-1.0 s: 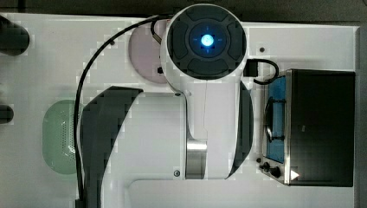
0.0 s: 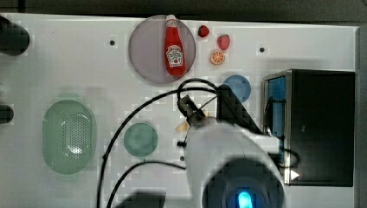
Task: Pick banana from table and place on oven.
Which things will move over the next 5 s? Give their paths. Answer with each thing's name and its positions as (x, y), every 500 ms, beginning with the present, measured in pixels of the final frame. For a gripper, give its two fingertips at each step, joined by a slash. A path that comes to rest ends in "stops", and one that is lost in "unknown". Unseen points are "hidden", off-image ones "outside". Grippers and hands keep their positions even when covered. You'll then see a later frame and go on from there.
peeled toy banana: (194, 123) (194, 123) (194, 123) hidden hidden hidden (229, 69) (278, 89) (319, 109) (335, 113) (336, 117)
gripper: (213, 142)/(190, 110) (203, 140)/(188, 117) (197, 139)/(184, 119) (198, 138)/(189, 125) (192, 131)/(188, 124) (192, 127)/(186, 119) (208, 103)/(199, 90) (275, 114)/(268, 99) (325, 130)/(318, 120) (343, 135)/(332, 125) (350, 141)/(324, 120)

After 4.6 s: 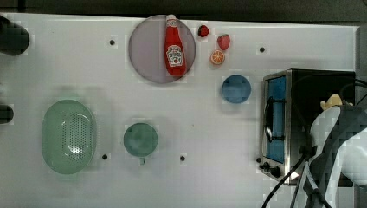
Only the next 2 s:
peeled toy banana: (336, 113) (336, 118) (337, 123) (337, 126) (337, 126)
gripper: (345, 136)/(332, 124) (348, 140)/(322, 120) (311, 116)/(283, 97) (232, 99)/(204, 74) (197, 130)/(164, 102)

